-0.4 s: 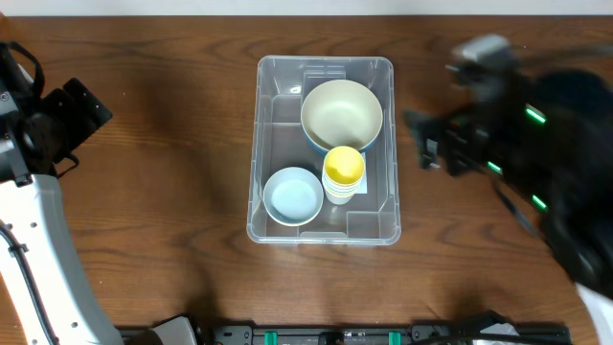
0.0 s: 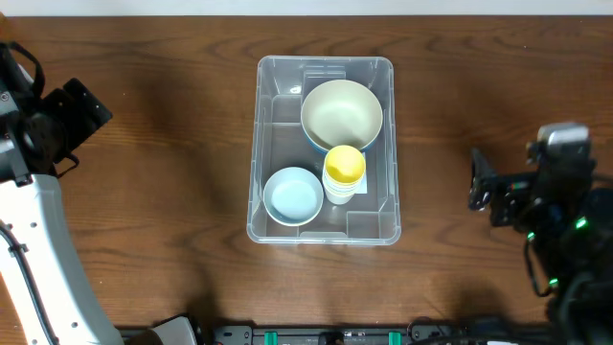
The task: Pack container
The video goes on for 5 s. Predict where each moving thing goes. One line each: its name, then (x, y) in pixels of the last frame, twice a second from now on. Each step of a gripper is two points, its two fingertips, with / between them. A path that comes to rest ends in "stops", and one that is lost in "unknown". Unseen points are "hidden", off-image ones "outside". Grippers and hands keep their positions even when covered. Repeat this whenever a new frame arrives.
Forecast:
robot's left gripper: (47, 140)/(92, 103) (47, 140)/(92, 103) (47, 140)/(93, 103) (47, 140)/(92, 103) (49, 142)/(100, 108) (93, 146)/(159, 137) (158, 196)/(209, 196) (174, 215)/(222, 216) (185, 221)/(230, 224) stops
robot's right gripper: (466, 143)/(533, 135) (442, 208)/(494, 206) (438, 215)/(488, 212) stops

